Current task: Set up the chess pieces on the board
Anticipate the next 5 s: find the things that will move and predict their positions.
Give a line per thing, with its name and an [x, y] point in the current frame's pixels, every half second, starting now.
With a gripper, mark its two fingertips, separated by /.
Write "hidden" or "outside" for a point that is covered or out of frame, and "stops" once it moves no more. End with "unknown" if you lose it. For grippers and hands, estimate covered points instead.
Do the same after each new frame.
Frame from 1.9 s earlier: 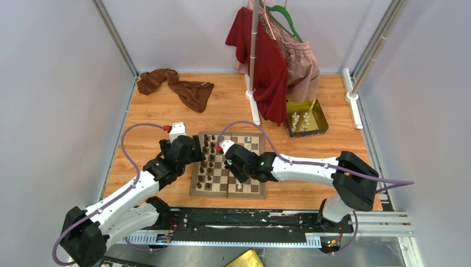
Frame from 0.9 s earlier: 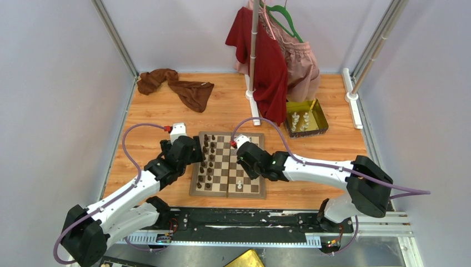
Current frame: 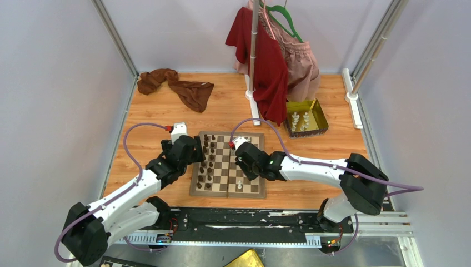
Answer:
robot's right gripper: [245, 172]/[246, 171] [244, 173]/[247, 171] [246, 172]/[250, 169] [239, 177]/[242, 174] [239, 181]/[242, 177] [238, 181]/[241, 179] [239, 179]/[239, 179] [241, 176]/[242, 175] [245, 178]/[246, 177] stops

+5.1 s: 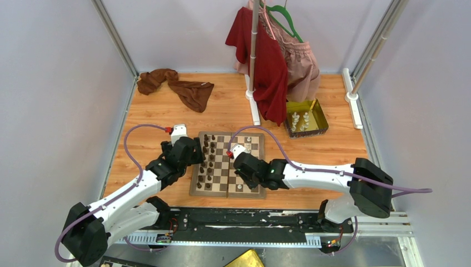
robot's right gripper: [246, 179]/[247, 178] [245, 180]/[248, 178] [245, 178]/[248, 175] [241, 184]/[244, 181] [238, 188]/[241, 184] [237, 188]/[239, 184] [238, 187]/[239, 186] [238, 186]/[239, 186] [243, 186]/[243, 185] [245, 187]/[246, 186] [246, 187]/[247, 187]

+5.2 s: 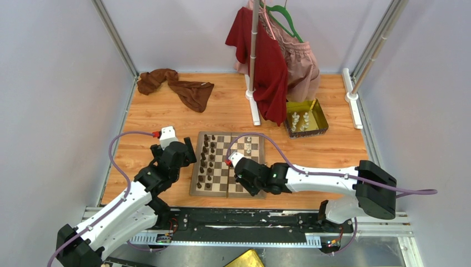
robot's right gripper: [246, 188]/[247, 187] [246, 189]/[248, 186] [245, 191]/[250, 185] [252, 172]/[261, 165] [280, 133]/[291, 131] [295, 115]/[304, 116] [293, 115]/[300, 117] [294, 119]/[297, 120] [295, 119]/[296, 119] [298, 114]/[300, 114] [289, 123]/[291, 124]

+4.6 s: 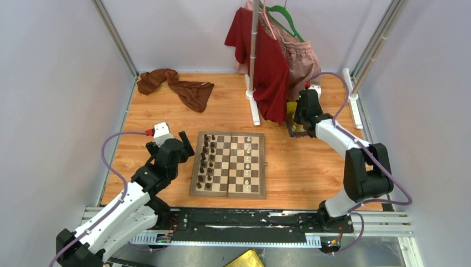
robot's left gripper: [166, 149]/[187, 142] [166, 153]/[187, 146] [167, 154]/[187, 146] [168, 155]/[188, 148] [168, 156]/[188, 148] [168, 156]/[188, 149] [168, 156]/[188, 149] [168, 157]/[188, 149] [168, 157]/[188, 150] [169, 157]/[189, 149] [173, 157]/[193, 149]
robot's right gripper: [298, 116]/[300, 117] [283, 128]/[285, 128] [269, 141]/[270, 141] [259, 151]/[260, 151] [254, 161]/[256, 160] [254, 162]/[255, 161] [254, 162]/[255, 161] [253, 164]/[258, 161] [252, 152]/[258, 149] [283, 126]/[290, 125] [298, 120]/[304, 121]

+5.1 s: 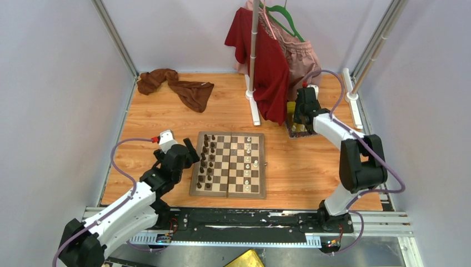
robot's left gripper: [175, 157]/[194, 149] [180, 153]/[199, 145] [180, 150]/[200, 143] [180, 150]/[200, 143] [181, 149]/[200, 142] [181, 149]/[200, 142] [179, 150]/[198, 142] [177, 151]/[196, 143] [177, 154]/[196, 147] stops
robot's right gripper: [298, 118]/[303, 119] [297, 112]/[302, 113] [296, 113]/[300, 114] [296, 113]/[299, 114] [296, 117]/[299, 117] [296, 117]/[298, 117] [297, 114]/[300, 115] [287, 125]/[289, 125] [268, 140]/[271, 140] [260, 149]/[263, 148] [253, 153]/[256, 152]

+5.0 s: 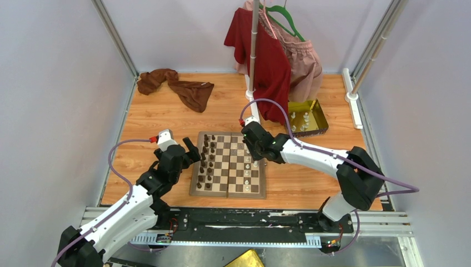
robot's right gripper: [253, 153]/[255, 152] [252, 155]/[254, 154] [252, 156]/[254, 155] [253, 156]/[255, 155] [253, 156]/[255, 155] [253, 157]/[255, 155] [252, 157]/[256, 155] [252, 156]/[256, 154] [255, 148]/[259, 146] [292, 118]/[296, 118] [295, 116]/[299, 117]

